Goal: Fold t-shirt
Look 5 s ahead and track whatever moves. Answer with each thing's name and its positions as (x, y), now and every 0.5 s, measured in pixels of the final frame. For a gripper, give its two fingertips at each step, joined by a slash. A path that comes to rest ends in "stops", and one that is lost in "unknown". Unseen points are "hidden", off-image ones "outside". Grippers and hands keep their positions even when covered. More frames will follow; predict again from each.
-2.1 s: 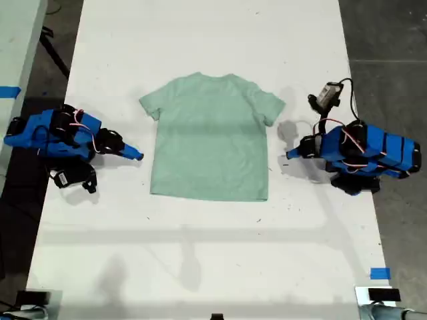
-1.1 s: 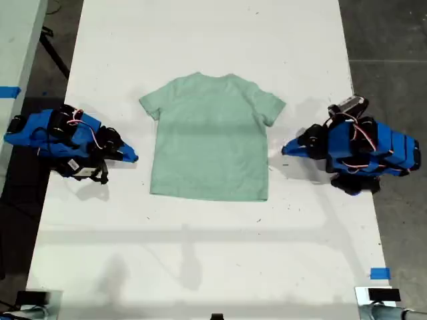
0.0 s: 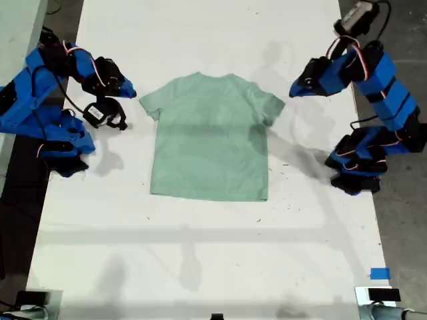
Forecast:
mint green t-shirt: (211, 135) (211, 135) (211, 135) (211, 135) (216, 134) (222, 133) (220, 133) stops
robot's left gripper: (133, 95)/(133, 95) (131, 83)/(140, 80) (132, 84)/(145, 80) (132, 85)/(146, 80) (132, 86)/(146, 81) (133, 87)/(146, 82) (133, 87)/(146, 83) (133, 87)/(146, 83) (133, 88)/(147, 84) (138, 90)/(153, 86) (149, 96)/(163, 93)
robot's right gripper: (293, 93)/(293, 93) (297, 78)/(290, 74) (299, 87)/(280, 84) (292, 99)/(274, 97) (288, 103)/(281, 103) (290, 98)/(289, 98) (263, 87)/(263, 87) (244, 101)/(244, 101) (232, 97)/(215, 94) (258, 82)/(241, 78) (273, 100)/(256, 97)

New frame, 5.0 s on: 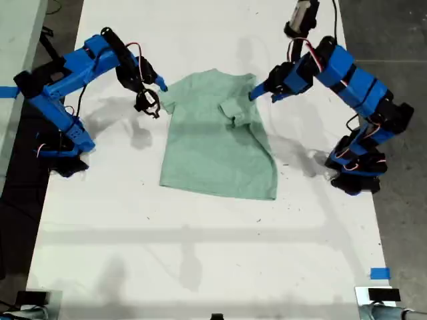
mint green t-shirt: (218, 135) (218, 135) (211, 132) (202, 129) (203, 130) stops
robot's left gripper: (149, 96)/(163, 93) (156, 99)/(171, 97) (153, 96)/(154, 96) (145, 76)/(146, 75) (178, 81)/(179, 81) (199, 89)/(200, 89) (206, 87)/(220, 84) (180, 97)/(195, 98) (174, 134)/(189, 136) (171, 138)/(185, 140) (171, 138)/(186, 140)
robot's right gripper: (273, 100)/(256, 97) (274, 105)/(258, 102) (277, 107)/(261, 103) (282, 109)/(267, 105) (286, 112)/(272, 109) (290, 122)/(276, 117) (289, 123)/(275, 119) (286, 134)/(271, 131) (274, 148)/(259, 148) (271, 154)/(258, 156) (266, 153)/(264, 154)

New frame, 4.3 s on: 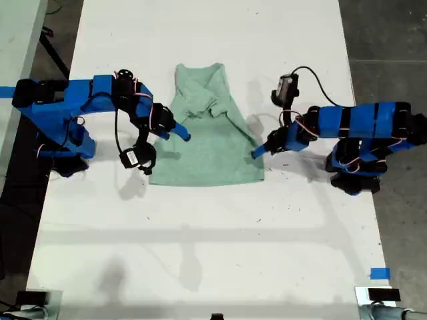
robot's left gripper: (171, 138)/(186, 140) (171, 138)/(186, 140) (170, 138)/(185, 140) (170, 137)/(185, 139) (170, 137)/(184, 139) (164, 140)/(178, 142) (155, 150)/(170, 152) (152, 158)/(166, 159) (157, 162)/(158, 162) (146, 145)/(147, 145) (180, 164)/(181, 164)
robot's right gripper: (272, 152)/(258, 153) (269, 155)/(258, 157) (265, 152)/(265, 152) (241, 156)/(240, 156) (230, 165)/(221, 167) (230, 145)/(213, 147) (235, 144)/(219, 146) (252, 135)/(238, 136) (263, 131)/(251, 132) (265, 131)/(253, 131) (265, 131)/(254, 131)

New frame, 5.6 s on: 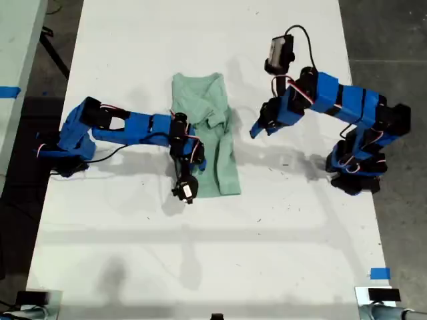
mint green t-shirt: (204, 135) (204, 135) (204, 135) (204, 135) (204, 135) (204, 136) (205, 145) (202, 143) (204, 131) stops
robot's left gripper: (195, 168)/(201, 169) (176, 139)/(193, 142) (157, 172)/(175, 178) (175, 187)/(191, 194) (180, 188)/(196, 194) (182, 186)/(187, 187) (175, 198)/(176, 198) (173, 187)/(174, 187) (182, 132)/(183, 132) (181, 119)/(187, 120) (153, 69)/(170, 64)
robot's right gripper: (268, 132)/(257, 133) (269, 132)/(258, 132) (261, 151)/(248, 153) (247, 167)/(230, 171) (242, 178)/(227, 182) (236, 183)/(235, 184) (236, 193)/(235, 193) (230, 177)/(229, 177) (228, 129)/(227, 130) (222, 114)/(213, 114) (255, 74)/(240, 71)

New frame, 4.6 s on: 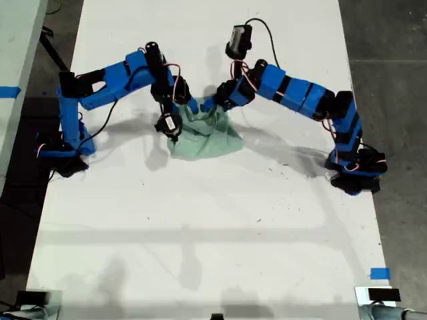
mint green t-shirt: (202, 128) (202, 128) (202, 128) (202, 128) (202, 128) (202, 127) (201, 123) (200, 117) (200, 115) (201, 112) (202, 111)
robot's left gripper: (179, 111)/(193, 112) (146, 71)/(163, 66) (137, 120)/(138, 120) (148, 150)/(148, 150) stops
robot's right gripper: (224, 108)/(207, 106) (264, 75)/(250, 72) (295, 124)/(294, 124) (265, 141)/(265, 141) (212, 140)/(212, 140) (207, 146)/(207, 146) (205, 120)/(205, 120) (204, 128)/(204, 128) (202, 132)/(202, 132) (196, 106)/(196, 106) (195, 72)/(195, 72)

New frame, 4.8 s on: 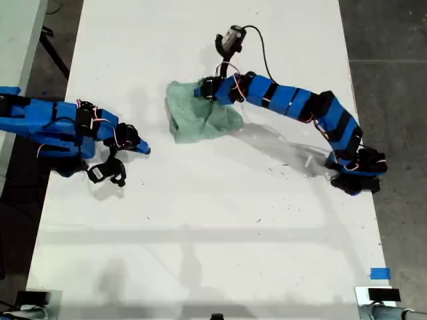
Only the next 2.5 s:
robot's right gripper: (195, 89)/(195, 89) (209, 84)/(209, 84) (226, 113)/(226, 113) (241, 130)/(241, 130) (222, 120)/(222, 120) (212, 108)/(212, 108)

